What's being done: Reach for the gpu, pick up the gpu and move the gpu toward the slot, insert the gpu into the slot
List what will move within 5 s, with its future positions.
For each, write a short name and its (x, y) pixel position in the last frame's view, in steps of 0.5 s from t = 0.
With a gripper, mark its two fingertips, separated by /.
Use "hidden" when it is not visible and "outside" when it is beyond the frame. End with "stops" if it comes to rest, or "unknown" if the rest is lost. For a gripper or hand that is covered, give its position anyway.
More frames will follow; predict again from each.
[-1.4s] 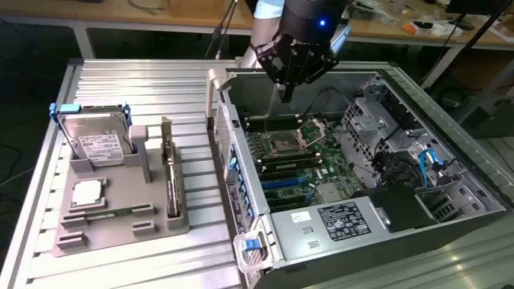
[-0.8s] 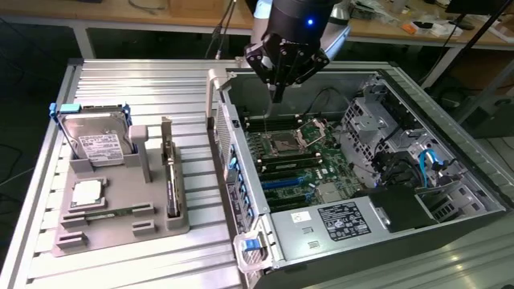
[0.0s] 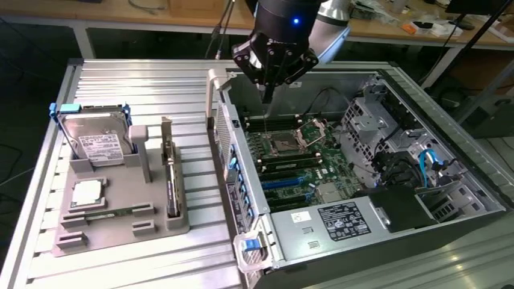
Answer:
gripper: (266, 98)/(265, 98) (259, 98)/(259, 98) (250, 98)/(250, 98) (239, 99)/(239, 99) (231, 99)/(231, 99) (219, 100)/(219, 100) (208, 100)/(207, 100) (195, 101)/(194, 101) (181, 102)/(181, 102) (169, 102)/(168, 102) (155, 103)/(155, 103)

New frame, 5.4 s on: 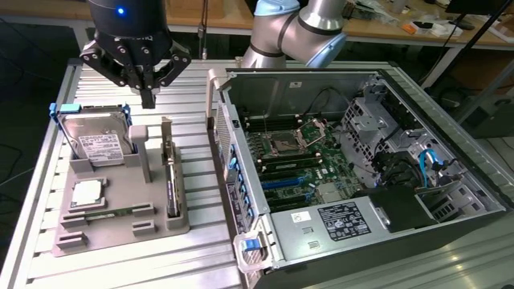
gripper: (150, 103)/(150, 103) (150, 103)/(150, 103) (150, 103)/(149, 103) (150, 106)/(150, 106) (151, 111)/(151, 111) (152, 115)/(151, 115) (159, 118)/(144, 119) (167, 122)/(136, 124) (170, 126)/(135, 129) (170, 132)/(136, 135) (173, 137)/(138, 141)

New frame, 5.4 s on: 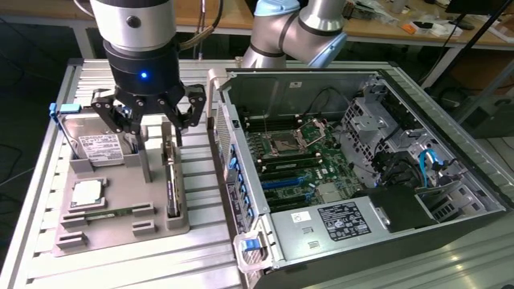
gripper: (178, 141)/(144, 144) (180, 145)/(147, 148) (181, 149)/(148, 153) (183, 154)/(151, 158) (183, 156)/(152, 161) (183, 157)/(152, 161) (184, 160)/(153, 164) (184, 163)/(153, 167) (184, 166)/(154, 170) (184, 169)/(155, 173) (185, 172)/(155, 176)

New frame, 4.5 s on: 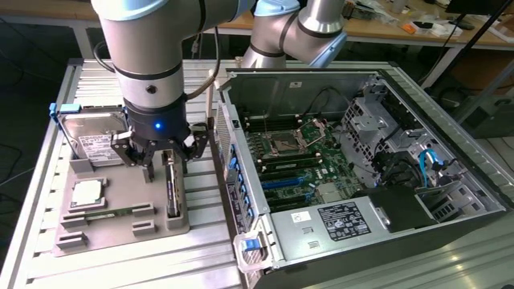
gripper: (184, 169)/(155, 173) (185, 172)/(155, 176) (185, 173)/(155, 177) (184, 173)/(157, 177) (180, 174)/(160, 177) (178, 174)/(163, 177) stops

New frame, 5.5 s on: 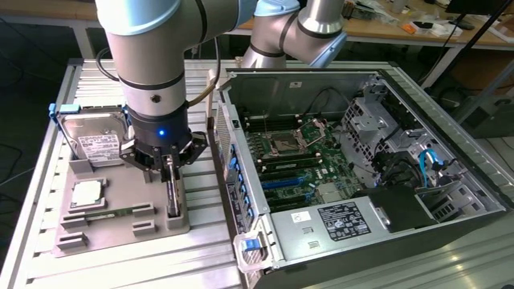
graphics card: (172, 179) (172, 178) (172, 176) (171, 174) (171, 171) (171, 169) (171, 165) (170, 158) (169, 149) (169, 140) (168, 129)
gripper: (176, 175)/(167, 176) (176, 175)/(167, 176) (176, 171)/(167, 173) (176, 168)/(166, 170) (176, 165)/(166, 167) (176, 162)/(166, 164) (176, 158)/(165, 160) (175, 151)/(165, 153) (174, 139)/(163, 141) (174, 129)/(162, 130) (173, 117)/(160, 119)

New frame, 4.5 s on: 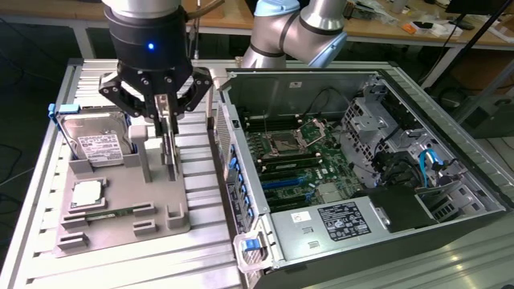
graphics card: (169, 140) (168, 129) (170, 121) (177, 117) (187, 115) (196, 113) (206, 108) (216, 103) (231, 101) (247, 100) (261, 99)
gripper: (174, 129)/(162, 130) (173, 117)/(160, 119) (173, 106)/(160, 108) (182, 104)/(169, 105) (193, 102)/(180, 103) (201, 100)/(189, 101) (210, 95)/(198, 97) (218, 88)/(205, 89) (235, 87)/(223, 88) (250, 86)/(238, 87) (265, 85)/(253, 86)

